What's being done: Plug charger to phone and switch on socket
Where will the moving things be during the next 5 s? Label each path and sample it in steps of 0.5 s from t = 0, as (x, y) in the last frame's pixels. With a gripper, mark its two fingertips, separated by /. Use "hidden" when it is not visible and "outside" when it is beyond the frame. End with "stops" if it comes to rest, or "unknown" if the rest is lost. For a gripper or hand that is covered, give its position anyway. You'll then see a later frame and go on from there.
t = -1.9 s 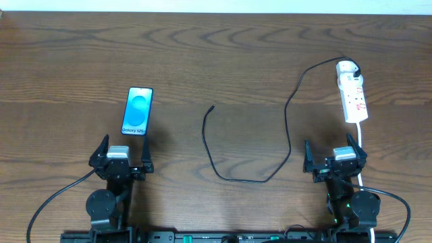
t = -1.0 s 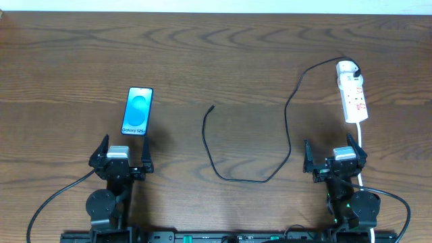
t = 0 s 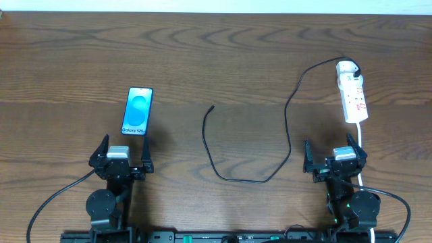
robot's left gripper: (111, 137)/(146, 138) (111, 137)/(146, 138) (114, 139)/(147, 139) (116, 141)/(148, 140) (118, 112)/(152, 116) (127, 89)/(158, 93) (113, 68)/(145, 72) (112, 71)/(145, 74) (115, 78)/(146, 81) (118, 88)/(145, 89) (121, 100)/(150, 99)

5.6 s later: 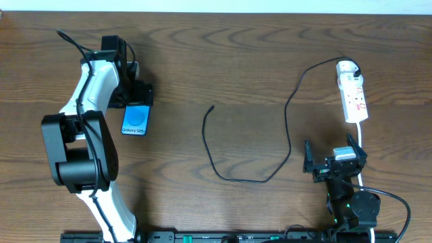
blue-screen smartphone: (137, 111) (137, 111) (137, 111) (137, 111) (137, 111) (138, 111) (139, 112) (141, 113) (149, 116) (156, 118) (167, 119)
robot's left gripper: (121, 105)/(150, 104) (122, 108)/(151, 107) (123, 109)/(152, 108) (123, 109)/(151, 109) (126, 109)/(153, 109) (127, 110)/(153, 110) (130, 110)/(152, 110) (130, 114)/(152, 112) (134, 120)/(155, 115) (142, 120)/(162, 113) (160, 119)/(177, 108)

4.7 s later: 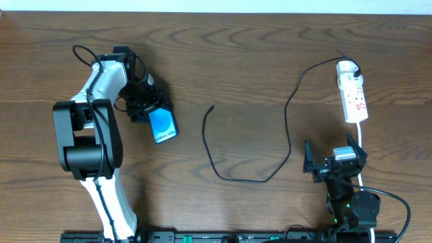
blue-screen smartphone: (159, 119) (170, 116) (177, 110) (181, 102) (184, 96) (186, 91) (186, 88) stops
robot's left gripper: (153, 119)/(172, 111) (166, 117)/(182, 105) (170, 111)/(182, 95) (177, 105)/(184, 86) (180, 102)/(184, 81) (185, 95)/(184, 72) stops

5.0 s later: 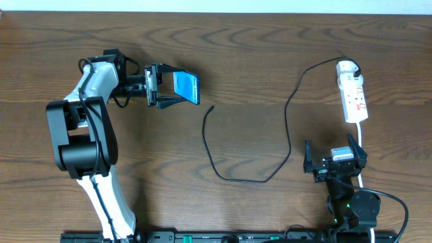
blue-screen smartphone: (186, 86) (186, 86) (186, 91) (180, 92) (184, 91) (187, 91) (189, 90) (190, 90) (192, 89) (200, 79) (214, 62)
robot's left gripper: (185, 96)/(184, 71) (185, 95)/(184, 71) (183, 100)/(184, 76) (176, 99)/(181, 78) (173, 96)/(177, 74) (177, 96)/(181, 75) (186, 98)/(192, 77) (186, 98)/(192, 77) (185, 98)/(191, 76) (187, 92)/(192, 75) (192, 67)/(195, 53)
robot's right gripper: (307, 141)/(345, 134) (304, 140)/(343, 131) (295, 129)/(330, 115) (274, 96)/(297, 80) (235, 87)/(249, 73) (210, 95)/(228, 85) (193, 100)/(206, 99) (199, 94)/(202, 94) (198, 93)/(198, 93) (210, 83)/(210, 83) (225, 65)/(225, 65)

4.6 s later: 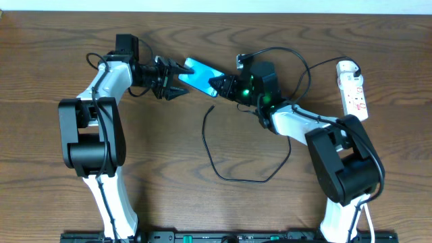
blue-screen smartphone: (202, 77) (217, 58) (215, 35) (206, 32) (205, 29) (205, 27) (204, 26) (202, 28) (198, 35) (193, 43) (179, 41)
robot's left gripper: (188, 88)/(193, 72) (193, 61)/(195, 49) (196, 38)/(197, 29) (201, 25)/(200, 13) (198, 19)/(198, 11) (198, 16)/(198, 12) (198, 17)/(197, 13) (197, 17)/(197, 13) (197, 16)/(197, 15) (195, 26)/(195, 25) (179, 37)/(179, 36)
robot's right gripper: (211, 81)/(211, 81) (226, 63)/(226, 63) (223, 44)/(223, 44) (208, 41)/(208, 41) (211, 38)/(211, 38) (213, 35)/(213, 35) (210, 36)/(210, 36) (207, 38)/(207, 38) (204, 38)/(204, 43) (210, 39)/(216, 54) (223, 67)/(241, 83)

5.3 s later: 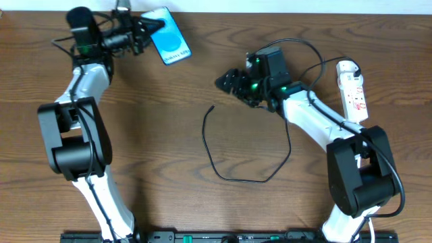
blue-screen smartphone: (166, 36) (130, 29) (132, 30) (132, 31) (132, 31) (133, 32) (139, 34) (166, 41) (188, 46) (189, 45) (196, 45)
robot's left gripper: (162, 23)/(162, 22) (127, 19)/(126, 18) (128, 20)/(128, 19) (128, 20)/(128, 20) (128, 20)/(128, 20) (129, 20)/(128, 20) (135, 24)/(135, 23) (167, 28)/(166, 28) (188, 32)/(188, 32) (192, 33)/(192, 32) (198, 30)/(198, 30)
robot's right gripper: (215, 84)/(231, 92) (207, 95)/(219, 102) (205, 108)/(215, 112) (205, 110)/(213, 114) (202, 111)/(208, 115) (202, 111)/(202, 111) (209, 104)/(209, 104) (205, 101)/(205, 101) (205, 102)/(205, 102) (207, 99)/(207, 99) (212, 95)/(212, 95)

